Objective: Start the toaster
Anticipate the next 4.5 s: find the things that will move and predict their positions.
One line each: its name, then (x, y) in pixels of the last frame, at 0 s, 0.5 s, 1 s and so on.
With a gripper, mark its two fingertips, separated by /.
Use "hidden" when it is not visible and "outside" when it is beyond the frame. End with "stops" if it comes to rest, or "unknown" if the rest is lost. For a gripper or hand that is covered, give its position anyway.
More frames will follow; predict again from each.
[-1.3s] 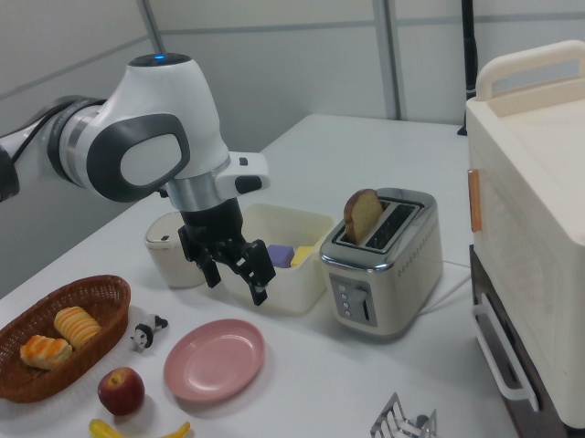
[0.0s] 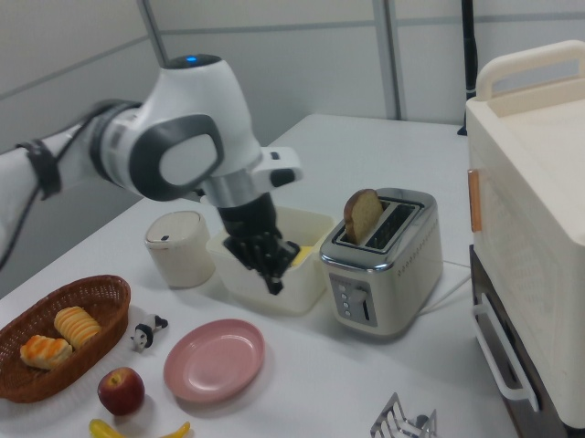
slice of bread: (364, 220) (364, 220) (364, 220) (366, 228) (369, 239) (369, 237) (368, 229) (367, 220) stops
toaster lever: (357, 297) (357, 297) (357, 297) (360, 308) (363, 323) (362, 317) (360, 308) (358, 298) stops
gripper: (278, 291)/(278, 291) (332, 287)/(332, 287) (355, 296)/(355, 296) (362, 310)/(361, 310) (364, 321)/(364, 321) (364, 315)/(363, 315) (336, 289)/(336, 288) (287, 272)/(286, 272) (265, 271)/(258, 269) (250, 272)/(225, 263)

